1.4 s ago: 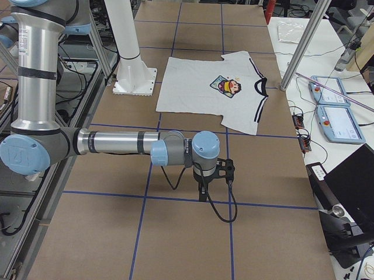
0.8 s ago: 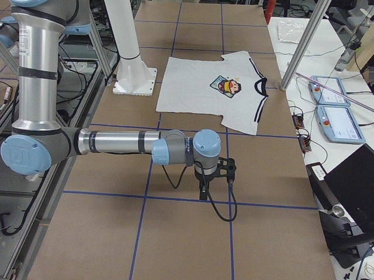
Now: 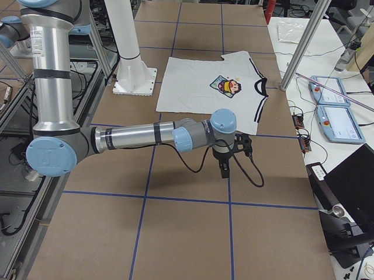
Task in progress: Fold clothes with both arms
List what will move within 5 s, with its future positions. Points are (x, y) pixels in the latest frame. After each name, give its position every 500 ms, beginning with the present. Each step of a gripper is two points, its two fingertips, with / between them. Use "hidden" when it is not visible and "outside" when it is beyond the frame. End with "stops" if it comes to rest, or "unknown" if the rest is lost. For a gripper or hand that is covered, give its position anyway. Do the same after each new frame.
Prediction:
robot's right gripper: (220, 157)/(224, 175) (230, 147)/(236, 163) (243, 135)/(249, 149) (248, 124)/(253, 135) (250, 120)/(255, 131) (250, 126)/(255, 137) (252, 128)/(256, 137) (253, 130)/(256, 137) stops

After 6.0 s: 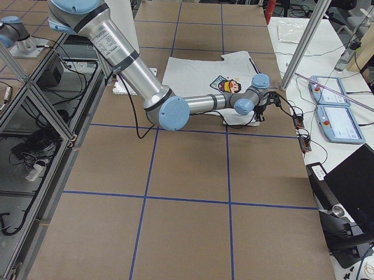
robot's left gripper: outside outside outside outside outside outside (233, 2)/(231, 7) (236, 25)/(235, 28) (244, 36)/(245, 40) (244, 46)/(244, 52) (242, 50)/(243, 55)
robot's right gripper: (257, 121)/(257, 121) (250, 101)/(250, 101) (247, 94)/(247, 94) (249, 92)/(249, 92) (247, 93)/(247, 94) (247, 88)/(248, 96) (246, 83)/(246, 93) (240, 91)/(241, 103) (229, 97)/(230, 109) stops

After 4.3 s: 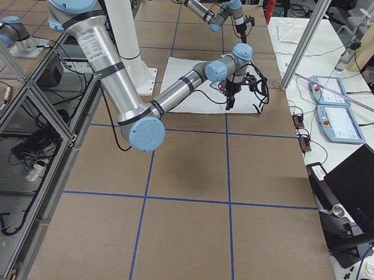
robot's left gripper: (245, 43)/(245, 48) (243, 49)/(243, 55) (242, 51)/(242, 55) (243, 53)/(243, 55) (244, 53)/(244, 54) (246, 54)/(246, 54) (245, 59)/(245, 60) (243, 67)/(243, 67) (243, 70)/(243, 70) (242, 71)/(243, 72) (241, 66)/(244, 71)

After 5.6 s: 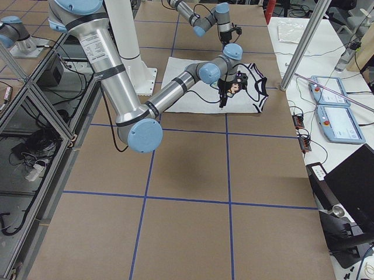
robot's left gripper: (228, 57)/(230, 60) (213, 43)/(214, 46) (207, 36)/(207, 38) stops
robot's right gripper: (220, 95)/(221, 107) (204, 89)/(203, 101) (183, 89)/(182, 100) (170, 99)/(169, 111) (166, 102)/(164, 113) (162, 104)/(160, 115) (160, 105)/(158, 114) (159, 106)/(158, 113) (158, 107)/(157, 112) (158, 108)/(157, 110) (158, 105)/(158, 106)

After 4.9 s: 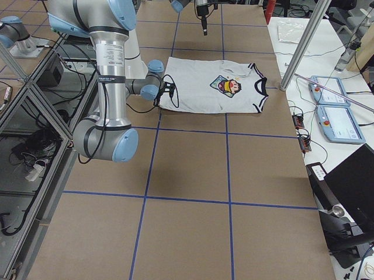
robot's left gripper: (206, 34)/(206, 36) (199, 37)/(199, 39) (181, 48)/(182, 52) (171, 52)/(173, 57) (170, 54)/(172, 59) (170, 55)/(172, 60) (169, 56)/(170, 60) stops
robot's right gripper: (158, 106)/(158, 106) (159, 103)/(159, 103) (163, 100)/(163, 100) (165, 98)/(165, 98) (166, 97)/(166, 98) stops

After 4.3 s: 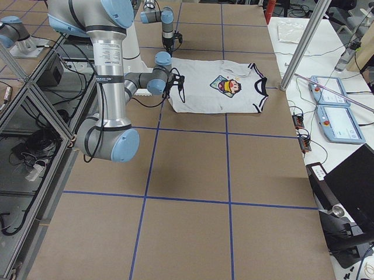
white printed T-shirt: (213, 86) (213, 86) (213, 86) (214, 86) (214, 85) (209, 83) (202, 81) (195, 79) (197, 80) (202, 81) (204, 82)
robot's left gripper: (169, 58)/(170, 62) (169, 59)/(170, 61) (170, 58)/(170, 61) (171, 59)/(171, 60) (170, 55)/(170, 56) (168, 49)/(168, 50) (159, 40)/(159, 40) (149, 33)/(149, 33) (161, 34)/(161, 34) (181, 30)/(182, 30) (196, 37)/(196, 38)
robot's right gripper: (168, 97)/(168, 98) (168, 97)/(168, 98) (168, 98)/(168, 98) (168, 98)/(168, 98) (170, 95)/(170, 96) (168, 87)/(168, 87) (157, 80)/(157, 81) (149, 81)/(149, 81) (167, 82)/(166, 82) (192, 80)/(192, 80) (212, 82)/(212, 83)

